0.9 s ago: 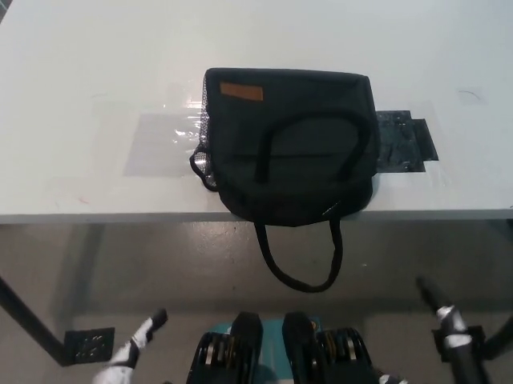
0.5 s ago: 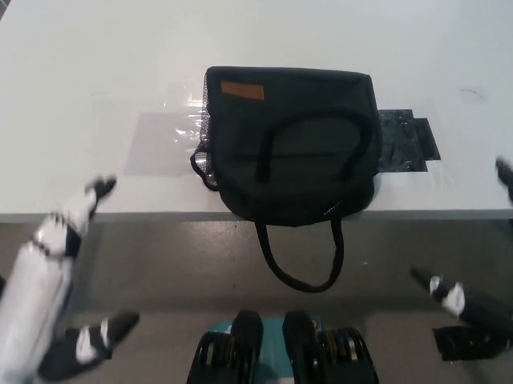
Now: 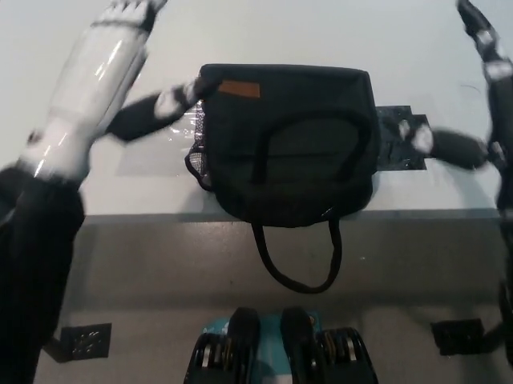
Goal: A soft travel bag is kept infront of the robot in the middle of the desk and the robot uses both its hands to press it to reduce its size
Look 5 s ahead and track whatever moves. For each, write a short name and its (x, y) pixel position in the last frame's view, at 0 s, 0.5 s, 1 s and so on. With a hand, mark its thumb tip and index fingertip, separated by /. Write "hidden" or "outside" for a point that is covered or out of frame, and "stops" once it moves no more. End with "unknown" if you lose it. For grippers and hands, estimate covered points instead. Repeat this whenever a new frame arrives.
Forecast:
black soft travel bag: (290, 150) (288, 147) (288, 146) (288, 146) (285, 175) (284, 183) (282, 186) (279, 159) (277, 149) stops
left robot hand: (220, 81)/(170, 0) (260, 45)/(218, 0) (292, 67)/(251, 23) (313, 96)/(273, 50) (300, 162)/(260, 119) (300, 168)/(259, 127) (300, 171)/(258, 129) (296, 114)/(255, 71) (287, 21)/(247, 11) (224, 0)/(171, 0) (219, 71)/(187, 16)
right robot hand: (383, 121)/(459, 0) (324, 71)/(379, 0) (282, 77)/(314, 0) (282, 103)/(309, 25) (277, 166)/(323, 106) (278, 175)/(325, 115) (277, 179)/(324, 119) (273, 137)/(315, 68) (296, 52)/(348, 11) (346, 7)/(414, 0) (374, 75)/(438, 0)

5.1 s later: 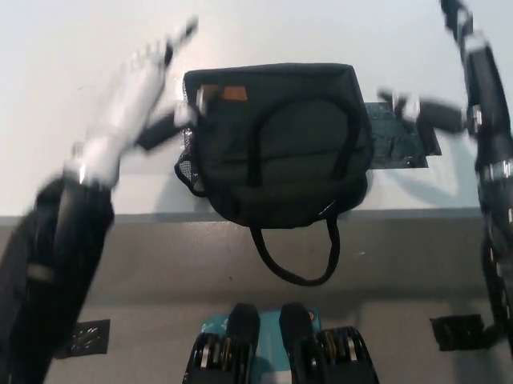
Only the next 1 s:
left robot hand: (222, 89)/(196, 20) (180, 330)/(172, 264) (172, 372)/(173, 319)
right robot hand: (378, 94)/(441, 0) (377, 310)/(438, 206) (379, 372)/(426, 300)

